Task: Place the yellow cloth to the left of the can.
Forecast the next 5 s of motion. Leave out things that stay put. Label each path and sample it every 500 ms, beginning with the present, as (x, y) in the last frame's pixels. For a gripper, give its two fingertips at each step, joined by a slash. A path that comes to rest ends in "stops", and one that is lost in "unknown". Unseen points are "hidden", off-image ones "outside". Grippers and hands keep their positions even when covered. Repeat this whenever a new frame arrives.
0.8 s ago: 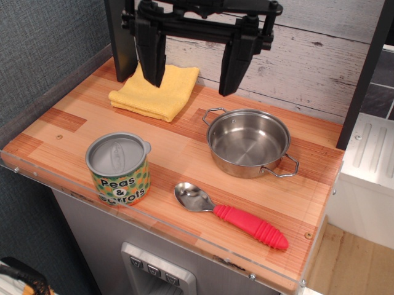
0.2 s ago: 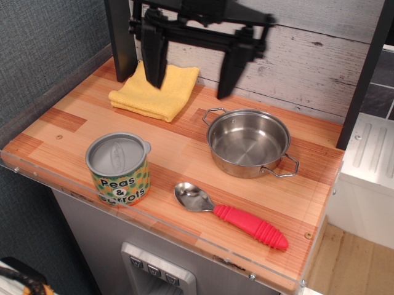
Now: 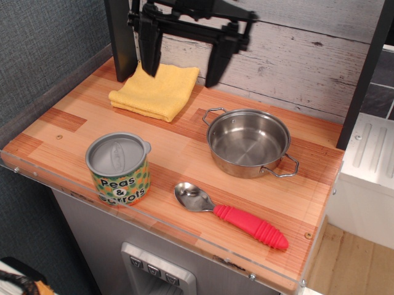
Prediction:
folded yellow cloth: (156, 90) (156, 90) (156, 90) (156, 90) (152, 92) (147, 100) (137, 112) (115, 118) (90, 126) (77, 133) (72, 136)
black robot gripper: (152, 76)/(209, 87) (145, 70)/(189, 78) (146, 75)/(166, 78) (149, 83)/(155, 84) (144, 96)/(149, 96) (138, 109)/(143, 109) (128, 120)/(133, 121) (107, 127)/(112, 128) (82, 135)/(87, 136) (64, 136)/(77, 138) (50, 128)/(76, 130)

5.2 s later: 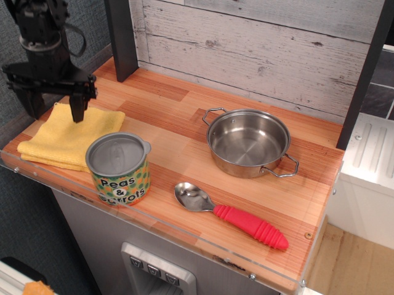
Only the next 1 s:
black robot gripper: (36, 119)/(78, 122) (55, 88)/(101, 93) (99, 68)/(146, 77)

